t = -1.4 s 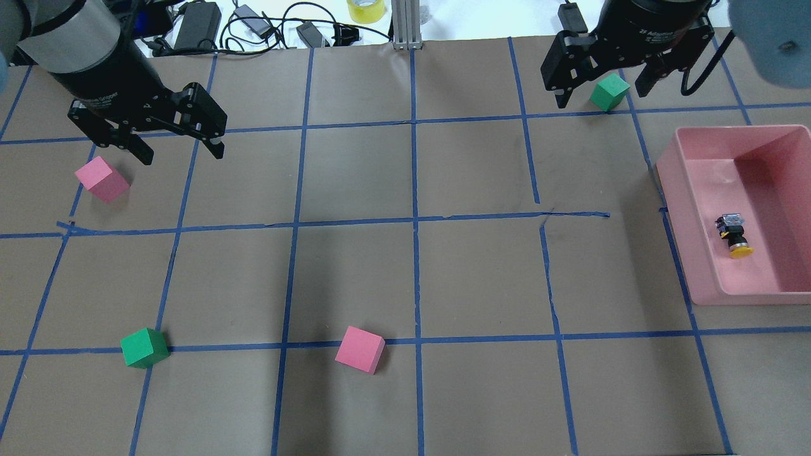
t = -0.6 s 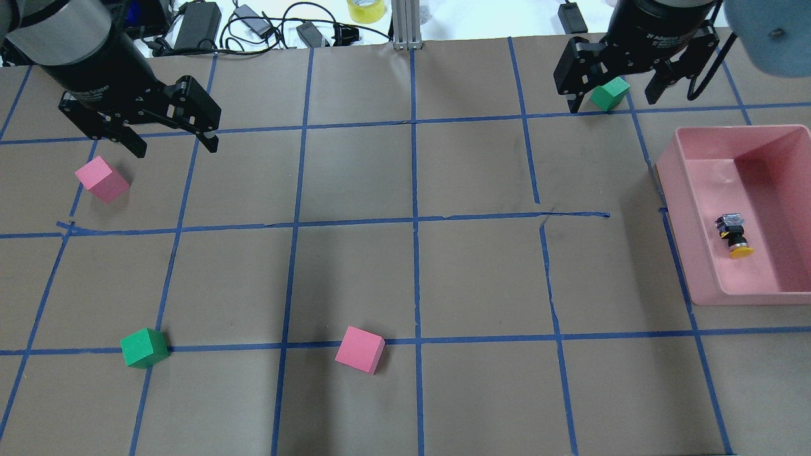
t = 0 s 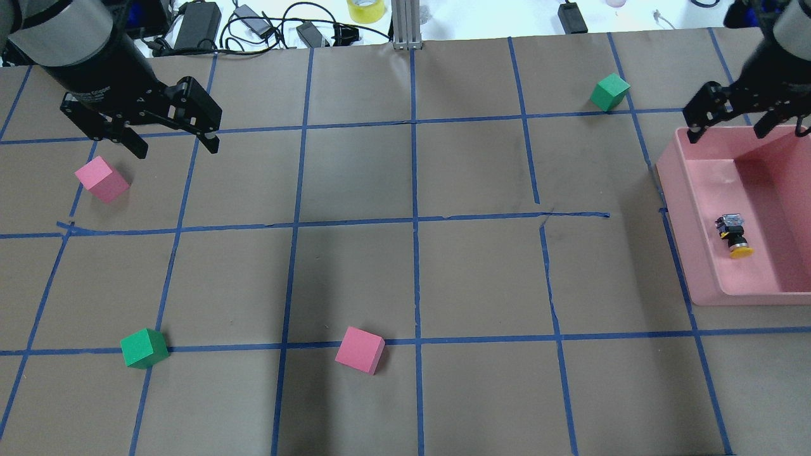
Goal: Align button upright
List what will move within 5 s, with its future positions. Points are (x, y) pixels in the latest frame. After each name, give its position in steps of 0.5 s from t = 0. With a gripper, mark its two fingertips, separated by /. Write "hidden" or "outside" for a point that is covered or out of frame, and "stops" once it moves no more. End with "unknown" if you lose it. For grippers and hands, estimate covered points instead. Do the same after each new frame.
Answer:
black push button with yellow cap: (735, 236) (735, 236) (735, 236) (735, 236) (735, 236) (735, 236) (735, 236) (736, 233) (759, 192) (736, 124) (575, 123)
robot's right gripper: (691, 137)/(754, 133) (753, 182)/(809, 180) (736, 209)/(788, 207) (724, 221)/(774, 220) (718, 228)/(767, 227) (718, 231)/(760, 230) (712, 235)/(752, 235) (720, 236)/(742, 236) (741, 199)/(765, 200) (720, 119)/(748, 120) (557, 113)/(583, 113)

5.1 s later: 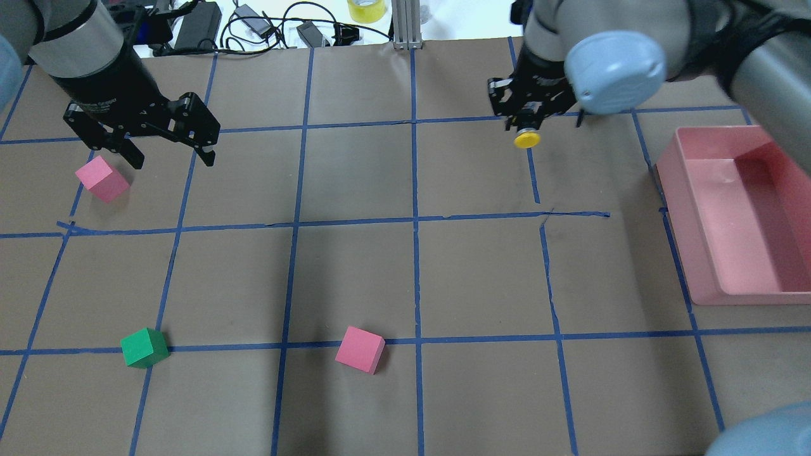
black push button with yellow cap: (527, 127) (500, 163) (473, 197) (445, 212) (427, 221) (413, 228) stops
robot's left gripper: (143, 165)/(209, 161) (143, 165)/(209, 162) (142, 166)/(208, 162) (144, 170)/(210, 167) (145, 171)/(211, 167) (141, 167)/(207, 163) (139, 163)/(206, 158) (139, 165)/(205, 160) (145, 166)/(210, 161) (189, 172)/(248, 167) (289, 183)/(342, 174)
robot's right gripper: (514, 125)/(539, 125) (464, 181)/(485, 181) (460, 200)/(481, 200) (429, 213)/(450, 212) (417, 220)/(438, 219) (401, 228)/(422, 228) (396, 229)/(417, 228) (388, 223)/(422, 221) (440, 175)/(491, 173) (533, 109)/(601, 107) (546, 90)/(621, 86)

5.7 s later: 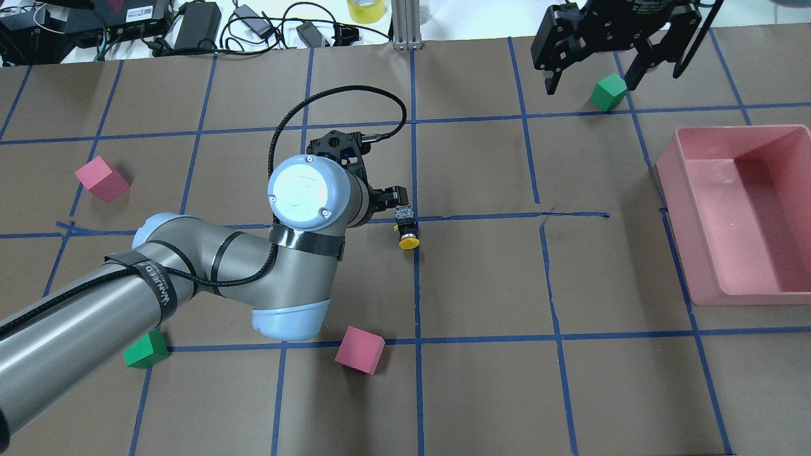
black push button with yellow cap: (407, 228) (407, 228) (407, 228) hidden hidden hidden (419, 204) (421, 211) (423, 224) (420, 228) (416, 228)
robot's left gripper: (343, 210)/(392, 201) (368, 223)/(413, 213) (383, 237)/(425, 226) (393, 238)/(422, 230) (406, 233)/(421, 227) (424, 219)/(438, 210) (422, 215)/(432, 202) (424, 223)/(429, 208) (433, 233)/(437, 217) (429, 240)/(432, 224) (422, 241)/(426, 224)

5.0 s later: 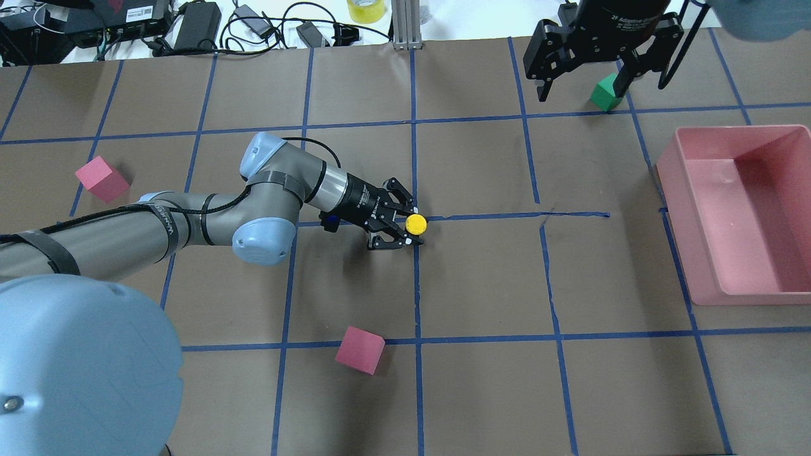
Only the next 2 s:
robot's left gripper: (422, 241)/(426, 224) (404, 252)/(413, 213) (368, 228)/(381, 189) (276, 189)/(311, 159) (190, 153)/(247, 139)

